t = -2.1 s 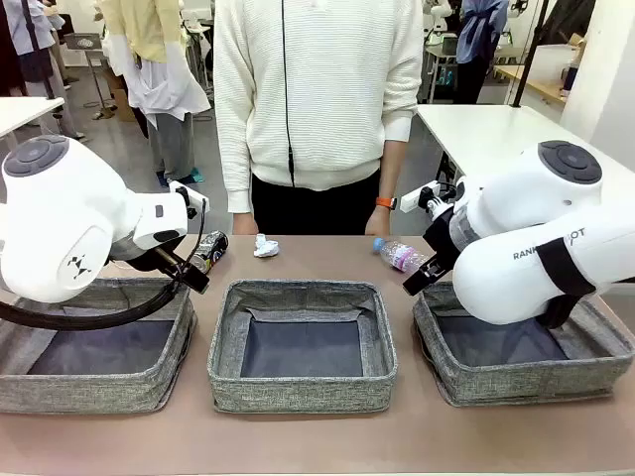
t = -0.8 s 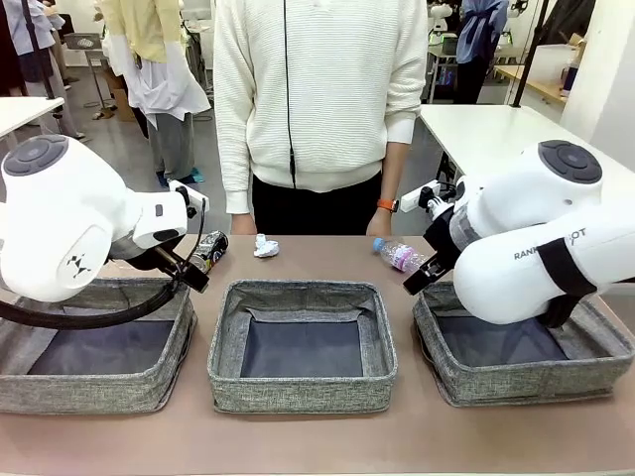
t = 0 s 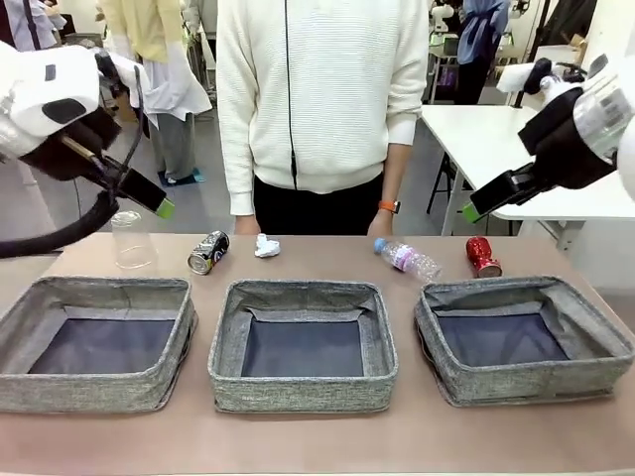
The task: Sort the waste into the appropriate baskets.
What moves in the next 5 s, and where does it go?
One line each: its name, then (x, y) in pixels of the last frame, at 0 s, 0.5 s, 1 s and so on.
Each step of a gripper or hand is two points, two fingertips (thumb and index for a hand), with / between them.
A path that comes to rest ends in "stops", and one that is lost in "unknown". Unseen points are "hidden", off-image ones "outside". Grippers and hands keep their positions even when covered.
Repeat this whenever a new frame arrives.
hand on the left: (256, 246)/(249, 258) (256, 246)/(249, 258) (256, 246)/(249, 258) (260, 243)/(254, 255) (279, 209)/(272, 226) (281, 200)/(273, 220) stops
robot's left gripper: (160, 206)/(119, 184) (76, 202)/(84, 211) outside outside outside outside outside outside/(0, 225) (218, 212)/(183, 213) (235, 219)/(197, 214) (259, 233)/(219, 233)
robot's right gripper: (512, 197)/(467, 212) (557, 228)/(542, 206) outside outside outside stops

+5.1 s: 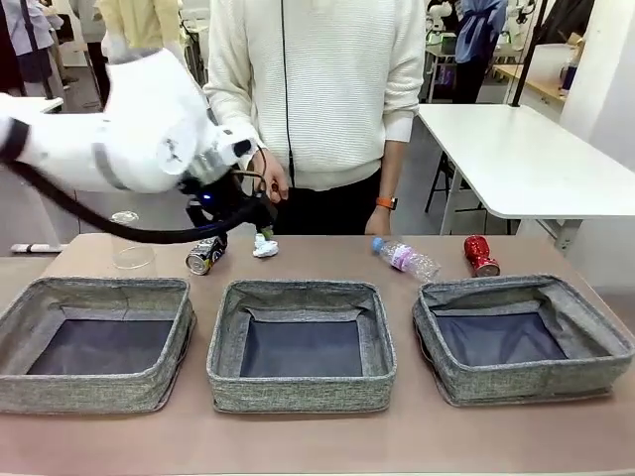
crumpled white tissue: (266, 247) (266, 247) (266, 247) (266, 247) (266, 247) (266, 247) (265, 248) (260, 248) (239, 236) (174, 191) (166, 203)
hand on the left: (277, 200)/(269, 222) (277, 200)/(269, 222) (278, 200)/(270, 222) (278, 200)/(270, 222) (278, 200)/(270, 222) (278, 200)/(270, 222) (278, 200)/(270, 222) (282, 200)/(273, 220) (285, 204)/(274, 222) (274, 234)/(266, 246) (253, 236)/(246, 248)
hand on the right: (366, 239)/(373, 251) (366, 239)/(373, 251) (366, 239)/(373, 251) (365, 239)/(372, 251) (365, 239)/(372, 251) (365, 239)/(372, 251) (365, 239)/(372, 251) (367, 239)/(374, 251) (373, 240)/(380, 252) (386, 240)/(393, 252) (365, 240)/(372, 252)
robot's left gripper: (268, 237)/(227, 239) (276, 234)/(236, 237) (274, 225)/(235, 229) (285, 242)/(248, 246) (282, 238)/(247, 243) (269, 248)/(268, 248) (267, 246)/(264, 247) (266, 246)/(264, 246) (243, 238)/(241, 239) (189, 193)/(186, 193) (177, 214)/(174, 215)

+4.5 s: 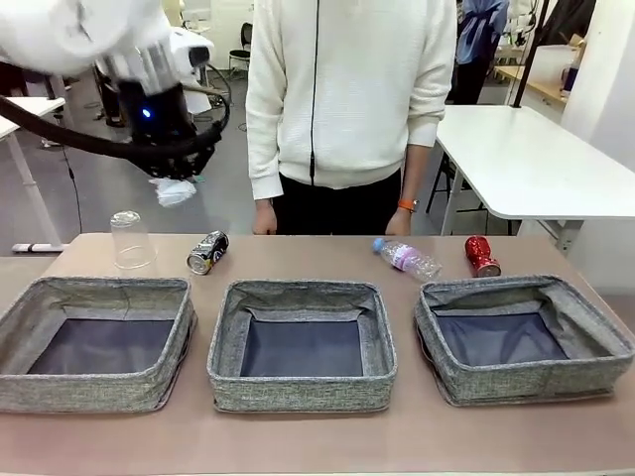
crumpled white tissue: (174, 191) (166, 203) (191, 179) (268, 92) (316, 50) (332, 56) (316, 69) (300, 82) stops
hand on the left: (274, 234)/(266, 246) (253, 236)/(246, 248) (243, 240)/(236, 252) (241, 243)/(235, 255) (248, 245)/(240, 257) (259, 246)/(251, 258) (262, 245)/(255, 257) (265, 244)/(258, 256) (280, 230)/(278, 241) (231, 233)/(221, 250) (136, 250)/(109, 278)
hand on the right: (386, 240)/(393, 252) (365, 240)/(372, 252) (356, 243)/(362, 255) (355, 243)/(362, 255) (360, 244)/(367, 256) (367, 247)/(374, 259) stops
robot's left gripper: (189, 193)/(186, 193) (177, 214)/(174, 215) (187, 206)/(184, 207) (283, 90)/(279, 91) (343, 65)/(339, 66) (334, 73)/(330, 74) (286, 105)/(282, 104) (300, 100)/(296, 100) stops

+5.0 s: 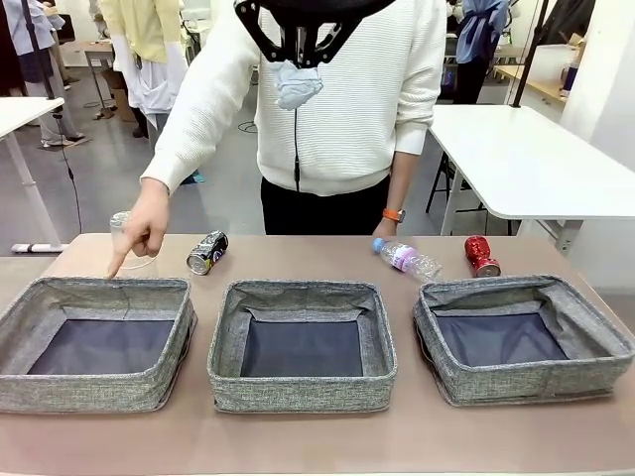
crumpled white tissue: (297, 84) (274, 96) (252, 107) (187, 165) (156, 209) (125, 254) (94, 298) (93, 346) (103, 367) (107, 368) (108, 368)
hand on the left: (136, 250)/(109, 278) (136, 250)/(109, 278) (137, 250)/(109, 278) (141, 252)/(114, 279) (142, 253)/(115, 281) (143, 255)/(116, 282) (144, 256)/(117, 284) (156, 250)/(133, 276) (223, 220)/(221, 238) (245, 224)/(247, 237) (232, 247)/(225, 259)
hand on the right: (372, 248)/(378, 260) (373, 247)/(379, 259) (373, 246)/(379, 258) (372, 246)/(379, 258) (372, 246)/(378, 257) (371, 245)/(378, 257) (370, 245)/(377, 257) (368, 244)/(375, 256) (358, 243)/(365, 255) (350, 242)/(356, 254) (348, 244)/(354, 256)
robot's left gripper: (300, 100)/(296, 100) (300, 100)/(296, 100) (258, 117)/(254, 117) (127, 249)/(124, 249) (117, 262)/(114, 262) (117, 262)/(114, 262) (109, 294)/(63, 306) (141, 248)/(85, 257) (143, 245)/(84, 253) (161, 201)/(123, 230) (5, 187)/(11, 244)

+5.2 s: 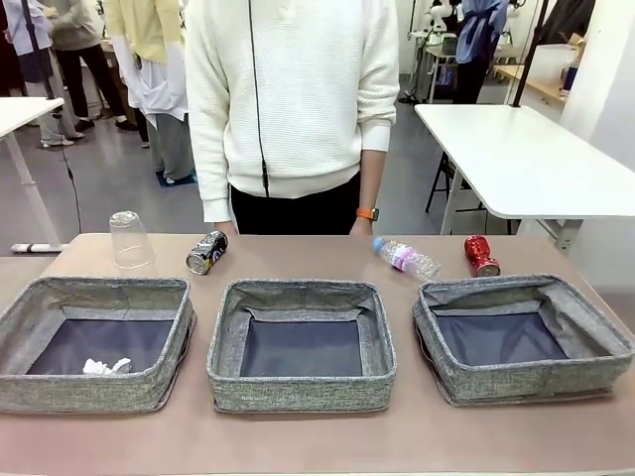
hand on the left: (237, 250)/(229, 262) (240, 249)/(233, 261) (258, 246)/(250, 258) (266, 244)/(258, 255) stops
hand on the right: (349, 247)/(355, 259) (358, 245)/(364, 257) (364, 233)/(369, 244) (373, 198)/(372, 212) (380, 193)/(394, 219) stops
robot's left gripper: outside outside/(2, 257) stops
robot's right gripper: outside outside outside outside outside outside (485, 214)/(461, 222) (486, 214)/(463, 222) (432, 229)/(410, 243) (419, 239)/(397, 255) (420, 243)/(397, 258)

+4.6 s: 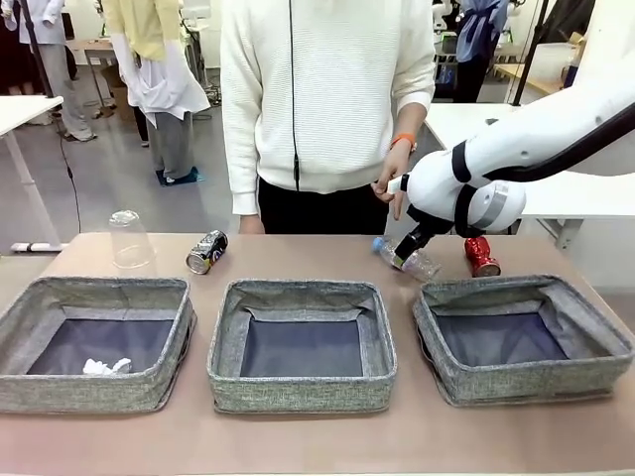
clear plastic bottle with blue cap: (408, 260) (408, 259) (409, 258) (409, 258) (444, 243) (479, 233) (467, 253) (394, 230) (345, 159) (340, 115) (340, 95)
hand on the left: (263, 243)/(255, 255) (263, 244)/(255, 256) (264, 246)/(256, 258) (263, 247)/(255, 259) (260, 248)/(252, 260) (245, 249)/(238, 261) (235, 248)/(227, 259) (230, 246)/(222, 258) (230, 247)/(222, 258) (235, 247)/(227, 259) (244, 247)/(236, 259)
hand on the right: (380, 190)/(397, 220) (380, 191)/(397, 221) (381, 192)/(397, 222) (381, 192)/(398, 221) (373, 187)/(384, 215) (361, 215)/(365, 231) (360, 231)/(366, 243) (359, 236)/(367, 247) (357, 236)/(365, 248) (359, 237)/(366, 249) (363, 240)/(370, 252)
robot's right gripper: (419, 241)/(397, 256) (418, 244)/(398, 258) (414, 249)/(400, 258) (412, 250)/(403, 255) (428, 244)/(419, 248) (500, 213)/(483, 211) (474, 256)/(455, 254) (398, 243)/(377, 238) (343, 174)/(316, 169) (355, 105)/(326, 102) (349, 101)/(321, 99)

